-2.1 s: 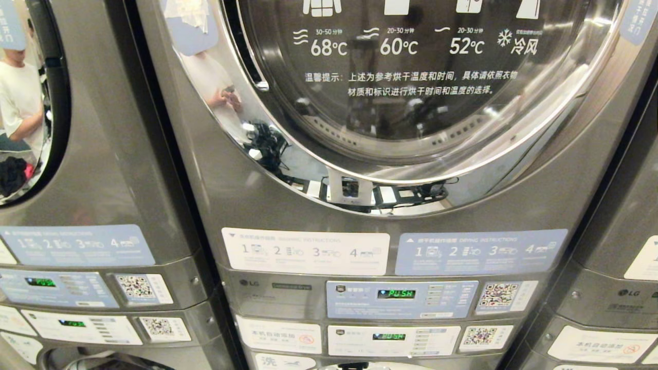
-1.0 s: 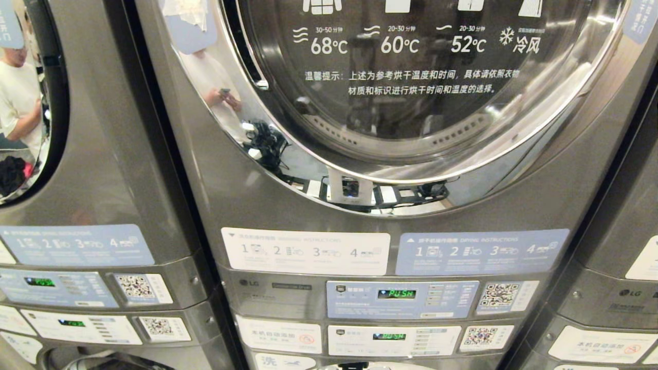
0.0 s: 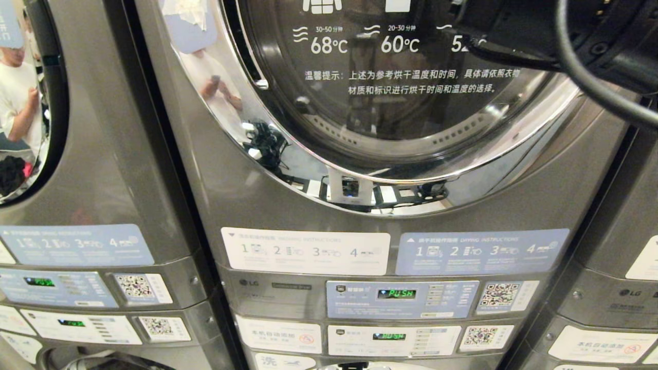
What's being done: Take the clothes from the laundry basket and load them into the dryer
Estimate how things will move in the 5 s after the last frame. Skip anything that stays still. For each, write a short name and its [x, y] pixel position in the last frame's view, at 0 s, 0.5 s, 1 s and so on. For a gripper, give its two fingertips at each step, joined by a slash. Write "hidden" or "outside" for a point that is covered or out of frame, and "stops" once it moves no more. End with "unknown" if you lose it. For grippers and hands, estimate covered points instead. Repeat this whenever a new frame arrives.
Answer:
round dryer door: [399, 84] [399, 84] [399, 84] [399, 84] [399, 84] [397, 85] [390, 89] [368, 96] [340, 108] [309, 123] [300, 136]
right gripper: outside [179, 0]/[242, 0] [164, 23]/[229, 18] [151, 49]/[216, 39] [154, 62]/[212, 48] [143, 81]/[202, 63] [107, 58]/[183, 43] [93, 95]/[204, 57] [185, 132]/[301, 89] [325, 155]/[427, 122] [500, 270]/[495, 196]

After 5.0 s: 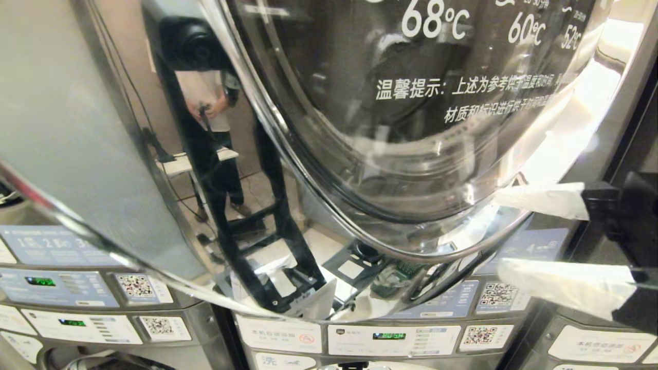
round dryer door: [300, 136] [300, 138] [300, 138] [300, 138] [300, 138] [315, 129] [348, 110] [379, 92] stops
left gripper: outside outside outside outside outside outside outside outside outside [23, 234]/[16, 225] [108, 170]/[103, 163]

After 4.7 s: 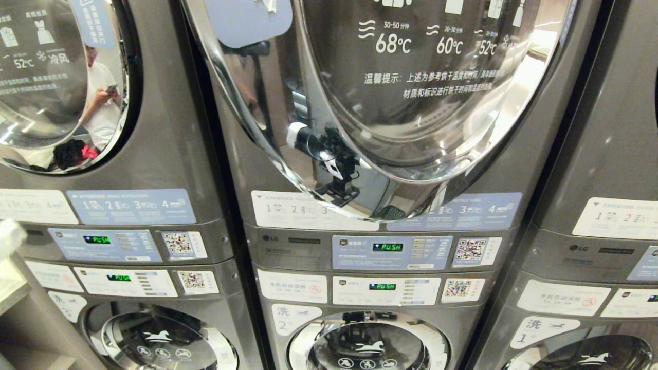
round dryer door: [380, 90] [380, 90] [380, 90] [380, 90] [381, 91] [387, 94] [398, 100] [445, 115] [540, 142] [589, 158] [601, 144]
left gripper: [23, 234]/[16, 225] [151, 138]/[146, 131] [229, 101]/[225, 95] [251, 110]/[247, 104] [259, 122]/[254, 116] [270, 133]/[264, 126] [288, 137]/[283, 128] [339, 143]/[333, 133] [427, 147]/[420, 135] [532, 164]/[525, 151] [657, 195]/[657, 179]

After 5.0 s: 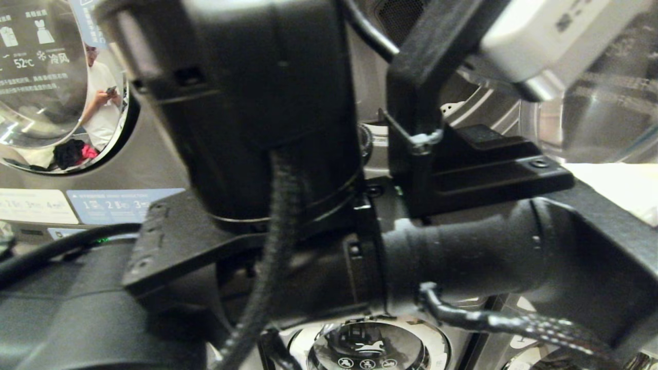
round dryer door: [601, 144] [607, 122] [607, 108] [607, 99] stops
left gripper: [657, 195]/[657, 179] outside [548, 146]/[542, 138] [289, 177]/[285, 170] outside outside outside outside outside outside outside

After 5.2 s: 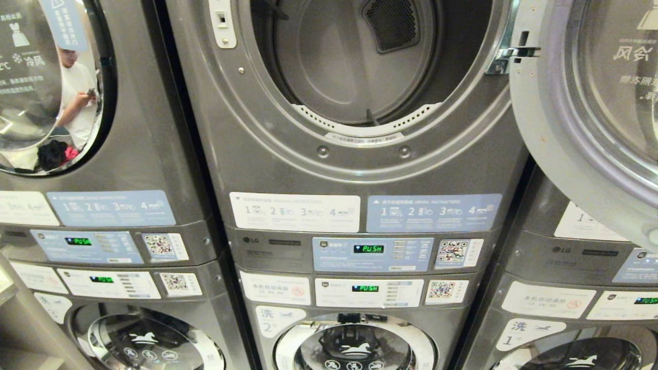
round dryer door: [594, 103] [565, 117] [538, 127] [528, 132] [520, 136] [514, 138] [514, 136] [514, 132] [514, 129] [514, 125] [514, 119]

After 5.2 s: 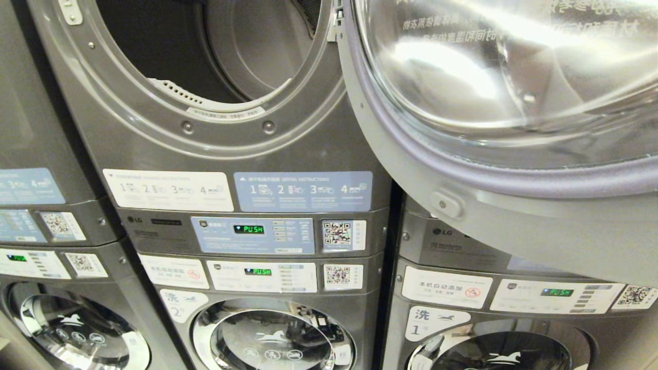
round dryer door: [514, 117] [514, 109] [512, 97] [510, 78] [509, 51] [502, 16] hidden hidden hidden hidden hidden

